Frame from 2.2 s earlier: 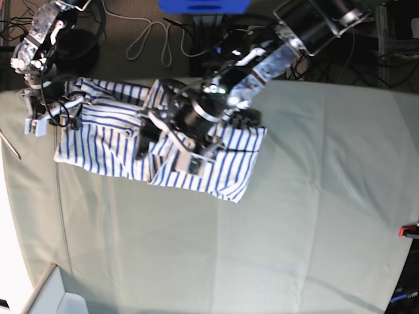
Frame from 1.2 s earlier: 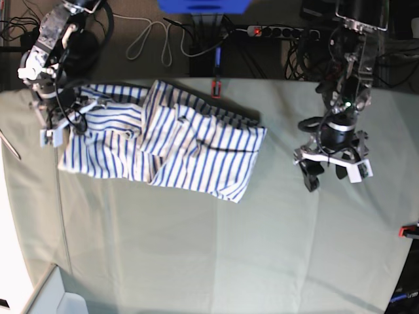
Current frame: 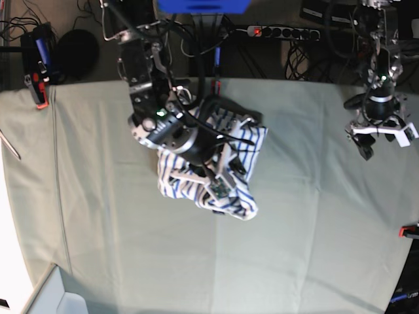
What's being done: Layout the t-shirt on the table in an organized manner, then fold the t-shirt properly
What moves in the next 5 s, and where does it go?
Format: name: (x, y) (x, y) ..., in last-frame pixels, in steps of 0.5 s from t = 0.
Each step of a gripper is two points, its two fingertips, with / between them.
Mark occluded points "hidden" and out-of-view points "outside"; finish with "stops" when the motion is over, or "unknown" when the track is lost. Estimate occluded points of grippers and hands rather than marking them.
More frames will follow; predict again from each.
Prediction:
robot's left gripper: (388, 140)/(367, 155) (389, 138)/(368, 154) (389, 143)/(369, 159) (391, 167)/(369, 184) (279, 201)/(248, 206) (220, 196)/(219, 196) (247, 210)/(247, 210) (280, 226)/(280, 226) (278, 183)/(253, 189) (289, 180)/(255, 189) (276, 165)/(244, 168)
robot's right gripper: (241, 171)/(237, 173) (263, 169)/(237, 191) (202, 171)/(200, 171) (247, 126)/(246, 127) (192, 153)/(191, 154) (178, 150)/(176, 151) (179, 132)/(178, 132) (173, 148)/(171, 148) (160, 152)/(159, 152) (161, 152)/(160, 153) (161, 158)/(160, 158)

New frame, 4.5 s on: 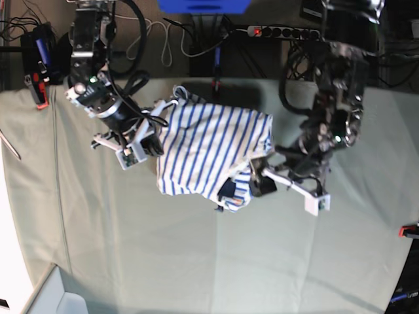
blue and white striped t-shirt: (211, 153) (210, 153) (209, 152) (209, 152) (208, 156) (205, 156) (205, 156) (205, 157) (193, 160) (179, 165) (168, 162)
robot's left gripper: (289, 180)/(255, 189) (276, 165)/(244, 168) (259, 165)/(229, 169) (230, 166)/(224, 164) (231, 174)/(225, 172) (235, 170)/(229, 168) (235, 170)/(229, 169) (235, 172)/(229, 170) (231, 196)/(225, 193) (183, 191)/(181, 185) (165, 187)/(165, 180)
robot's right gripper: (161, 152)/(160, 153) (161, 158)/(160, 158) (161, 160)/(160, 161) (161, 164)/(160, 165) (190, 196)/(189, 197) (166, 169)/(165, 169) (177, 187)/(176, 188) (198, 139)/(197, 140) (113, 174)/(111, 174) (100, 168)/(99, 168) (100, 167)/(99, 167)

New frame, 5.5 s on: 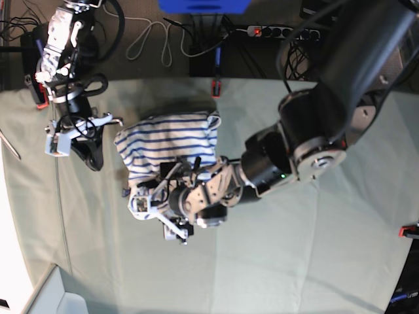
robot's left gripper: (167, 213)/(165, 179) (152, 250)/(140, 217) (236, 265)/(206, 242) (390, 122)/(358, 122) (396, 62)/(367, 67) (395, 54)/(365, 58) (393, 57)/(363, 62) (354, 42)/(354, 42) (327, 60)/(327, 60) (272, 31)/(272, 31) (269, 31)/(269, 31)
robot's right gripper: (100, 167)/(99, 167) (99, 168)/(98, 168) (98, 163)/(96, 163) (139, 161)/(138, 162) (213, 201)/(212, 202) (194, 207)/(193, 208) (174, 220)/(173, 220) (134, 158)/(133, 159) (121, 78)/(119, 78) (133, 33)/(132, 34) (130, 24)/(129, 24)

